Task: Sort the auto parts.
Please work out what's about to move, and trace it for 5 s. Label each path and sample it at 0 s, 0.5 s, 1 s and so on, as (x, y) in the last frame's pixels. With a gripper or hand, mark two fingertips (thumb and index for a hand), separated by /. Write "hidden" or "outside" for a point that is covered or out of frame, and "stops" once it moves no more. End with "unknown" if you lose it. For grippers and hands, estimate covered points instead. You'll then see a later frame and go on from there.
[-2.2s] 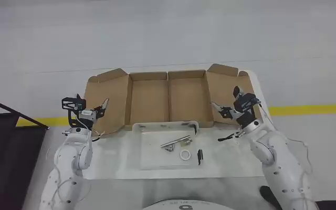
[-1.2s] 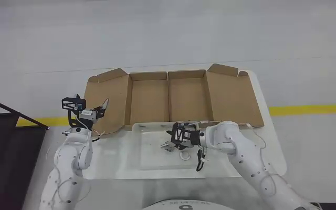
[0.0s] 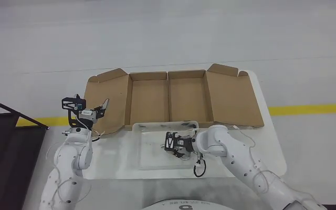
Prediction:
small silver metal fitting: hidden hidden (169, 137) (175, 129) (173, 127) stops
robot's right gripper: (166, 155)/(167, 144) (164, 149)/(164, 147) (168, 137)/(168, 134) (177, 125)/(177, 123) (173, 126)/(173, 123) stops

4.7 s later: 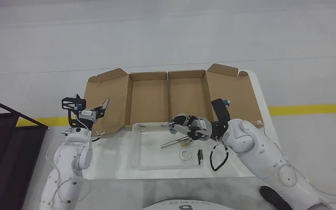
small silver metal fitting: (172, 127) (174, 124) (199, 98) (202, 95) (185, 103) (209, 86) (205, 91) (201, 96) stops
robot's right gripper: (173, 126)/(173, 123) (175, 122)/(175, 120) (205, 93)/(203, 91) (206, 92)/(206, 90) (186, 102)/(187, 100) (210, 82)/(211, 82) (204, 87)/(205, 86) (199, 92)/(202, 91) (192, 89)/(199, 84) (202, 108)/(204, 90) (208, 110)/(210, 88)

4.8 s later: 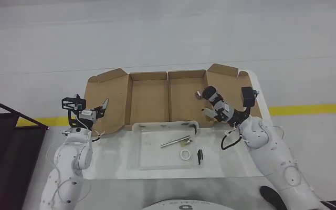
long silver metal rod: (175, 141) (175, 141) (175, 141) (175, 141) (175, 141) (175, 141) (175, 141) (174, 138) (174, 139) (176, 146) (177, 148)
robot's left gripper: (75, 96)/(110, 100) (98, 99)/(130, 115) (111, 101)/(141, 120) (152, 121)/(166, 153) (157, 127)/(168, 160) (163, 128)/(171, 158) (169, 129)/(174, 150) (168, 133)/(172, 147) (170, 135)/(173, 146) (171, 141)/(171, 141) (171, 144)/(173, 153)
robot's right gripper: (204, 113)/(205, 89) (217, 107)/(219, 86) stops

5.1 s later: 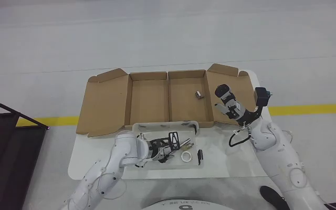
long silver metal rod: (177, 148) (177, 146) (176, 145) (174, 142) (170, 139) (168, 144) (168, 156) (170, 158) (169, 156) (169, 144) (170, 140)
brass fitting: (187, 146) (187, 146) (187, 146) (187, 145) (187, 145) (187, 145) (187, 145) (188, 146) (187, 145) (185, 138) (183, 134)
robot's left gripper: (172, 144)/(174, 157) (175, 144)/(176, 151) (174, 142)/(175, 149) (173, 144)/(174, 144) (170, 139)/(170, 140) (165, 137)/(165, 138) (161, 138)/(161, 138) (168, 145)/(170, 159) (173, 150)/(174, 161) (173, 146)/(174, 151) (172, 141)/(172, 141)

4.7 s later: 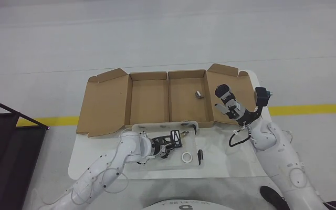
long silver metal rod: (169, 142) (172, 138) (174, 135) (174, 135) (174, 135) (173, 137) (172, 138) (172, 138) (171, 139) stops
robot's left gripper: (174, 147)/(174, 147) (170, 137)/(170, 138) (168, 137)/(168, 138) (178, 134)/(180, 148) (179, 127)/(182, 148) (176, 132)/(178, 141) (170, 132)/(172, 144) (171, 134)/(172, 144) (171, 140)/(171, 141) stops

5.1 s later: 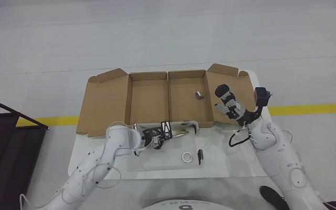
long silver metal rod: (169, 138) (170, 139) (171, 136) (171, 128) (170, 121) (164, 111) (158, 102) (158, 102) (158, 102) (160, 102) (161, 102)
brass fitting: (183, 132) (183, 137) (183, 140) stops
robot's left gripper: (169, 137)/(169, 138) (167, 138)/(167, 139) (171, 136)/(171, 137) (171, 126)/(171, 127) (171, 120)/(171, 121) (165, 110)/(164, 110) (157, 101)/(157, 101) (157, 101)/(157, 101) (157, 101)/(157, 101) (160, 101)/(159, 101) (161, 101)/(160, 101)
robot's right gripper: (217, 107)/(219, 86) (217, 107)/(219, 86) (217, 107)/(219, 86) (199, 122)/(199, 97) (210, 114)/(203, 91) (213, 113)/(206, 90) stops

